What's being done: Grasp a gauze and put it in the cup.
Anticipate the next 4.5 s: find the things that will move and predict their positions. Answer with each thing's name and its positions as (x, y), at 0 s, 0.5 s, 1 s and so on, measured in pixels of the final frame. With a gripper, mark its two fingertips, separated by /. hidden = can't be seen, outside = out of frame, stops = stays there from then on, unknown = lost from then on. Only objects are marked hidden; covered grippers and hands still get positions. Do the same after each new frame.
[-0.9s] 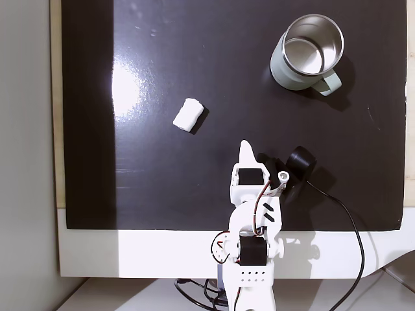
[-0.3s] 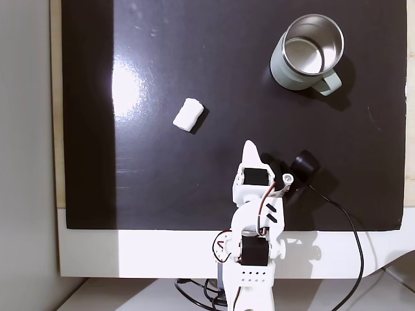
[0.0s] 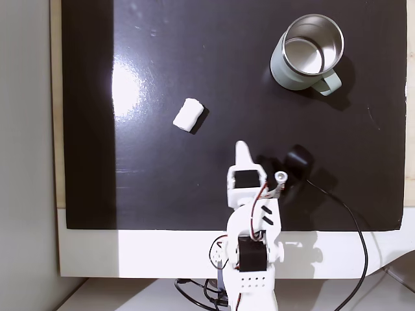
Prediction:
gripper: (243, 142)/(243, 142) (232, 125)/(232, 124) (230, 120)/(211, 100) (211, 122)/(179, 104) (207, 117)/(178, 100) (199, 122)/(185, 114) (198, 121)/(194, 119) (194, 108)/(190, 105) (279, 70)/(278, 64) (324, 47)/(325, 41)

